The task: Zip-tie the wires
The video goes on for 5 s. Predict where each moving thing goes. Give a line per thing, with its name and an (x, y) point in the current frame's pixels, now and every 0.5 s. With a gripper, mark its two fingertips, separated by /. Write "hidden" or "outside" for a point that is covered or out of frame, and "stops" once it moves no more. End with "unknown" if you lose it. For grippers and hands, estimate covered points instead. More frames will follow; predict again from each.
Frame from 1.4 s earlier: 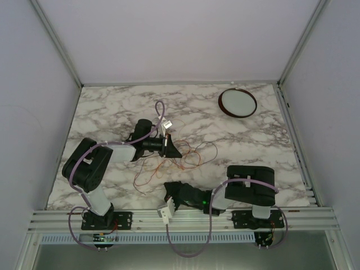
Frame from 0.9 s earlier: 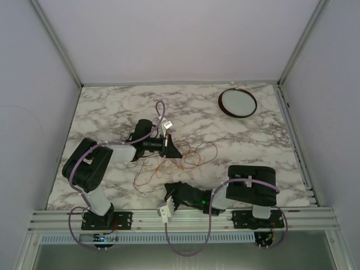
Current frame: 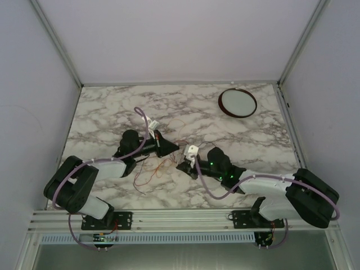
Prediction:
robot's left gripper: (179, 147)/(179, 147) (180, 147)/(180, 147) (181, 148)/(181, 148) (180, 147)/(180, 148) (177, 149)/(177, 149) (175, 150)/(175, 150) (175, 152)/(175, 152) (176, 153)/(176, 153) stops
robot's right gripper: (176, 167)/(176, 167) (176, 169)/(176, 169) (175, 165)/(175, 165) (178, 163)/(178, 163) (175, 168)/(175, 168) (175, 172)/(175, 172) (175, 174)/(175, 174) (177, 175)/(177, 175) (176, 172)/(176, 172) stops

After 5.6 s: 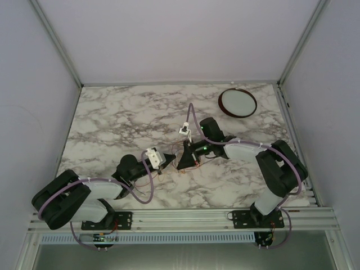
robot's left gripper: (178, 156)/(178, 156) (178, 156)/(178, 156) (176, 157)/(176, 157) (176, 158)/(176, 159) (177, 159)/(177, 159) (178, 159)/(178, 159) (178, 159)/(179, 159) (178, 159)/(179, 159) (179, 160)/(179, 160) (180, 165)/(180, 165) (180, 161)/(180, 161)
robot's right gripper: (177, 168)/(177, 168) (178, 165)/(178, 165) (178, 165)/(178, 165) (178, 166)/(178, 166) (178, 166)/(178, 165) (179, 164)/(180, 163) (178, 165)/(178, 165) (178, 163)/(178, 163) (179, 162)/(179, 162) (178, 156)/(178, 156) (180, 152)/(183, 150)

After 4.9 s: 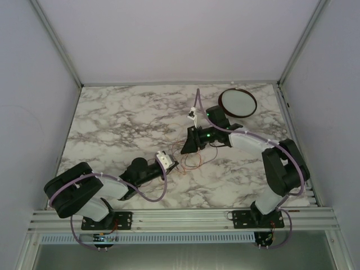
robot's left gripper: (180, 162)/(180, 163) (181, 160)/(181, 161) (181, 160)/(181, 161) (181, 161)/(181, 161) (176, 157)/(182, 166) (160, 146)/(169, 149) (170, 153)/(176, 150) (175, 155)/(179, 153) (178, 153)/(181, 151) stops
robot's right gripper: (181, 152)/(183, 151) (178, 157)/(180, 155) (177, 159)/(179, 158) (178, 160)/(179, 159) (179, 159)/(179, 159) (181, 157)/(181, 157) stops

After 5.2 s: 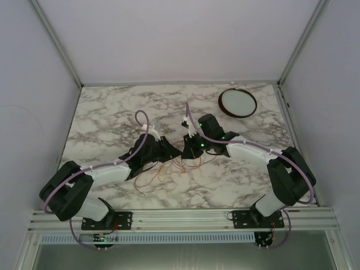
robot's left gripper: (181, 153)/(182, 152) (180, 152)/(180, 152) (170, 129)/(170, 129) (168, 146)/(170, 145) (175, 151)/(178, 150) (177, 153)/(180, 152) (178, 155)/(181, 153) (177, 155)/(180, 153) (180, 154)/(180, 153) (178, 151)/(178, 151) (172, 146)/(172, 146)
robot's right gripper: (181, 157)/(182, 157) (181, 158)/(181, 157) (178, 165)/(178, 165) (178, 162)/(179, 162) (179, 162)/(179, 161) (179, 161)/(180, 160) (179, 160)/(180, 160) (179, 158)/(179, 158) stops

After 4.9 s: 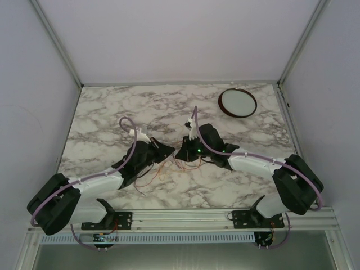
robot's left gripper: (174, 148)/(174, 148) (170, 145)/(175, 142) (175, 151)/(179, 148) (178, 155)/(181, 153) (180, 155)/(181, 154) (180, 153)/(180, 153) (177, 149)/(177, 149) (172, 145)/(174, 143) (176, 151)/(180, 148) (181, 153)/(184, 151) (183, 151)/(185, 150)
robot's right gripper: (176, 157)/(176, 157) (177, 161)/(178, 161) (178, 160)/(179, 159) (179, 159)/(180, 159) (180, 159)/(180, 158) (179, 158)/(180, 158) (178, 158)/(178, 157) (180, 163)/(180, 162) (181, 160)/(181, 160) (181, 158)/(182, 158) (182, 155)/(182, 155)

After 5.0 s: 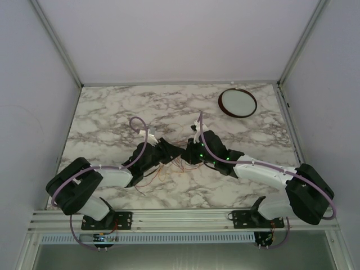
white zip tie: (181, 152) (182, 151) (181, 150) (181, 149) (181, 149) (181, 147) (180, 145) (180, 143) (179, 144) (179, 143) (179, 141)
robot's left gripper: (183, 151)/(185, 150) (184, 150)/(184, 150) (182, 145)/(182, 145) (177, 138)/(177, 138) (174, 143)/(179, 140) (181, 147)/(184, 145) (182, 145)/(182, 145) (178, 129)/(180, 128) (176, 145)/(180, 142) (181, 146)/(181, 146) (178, 131)/(178, 131)
robot's right gripper: (182, 155)/(182, 155) (183, 154)/(184, 153) (181, 152)/(182, 152) (180, 156)/(181, 156) (181, 155)/(182, 155) (180, 152)/(181, 151) (181, 151)/(182, 151) (181, 151)/(182, 150) (180, 152)/(181, 152) (180, 151)/(180, 151) (176, 148)/(177, 147)

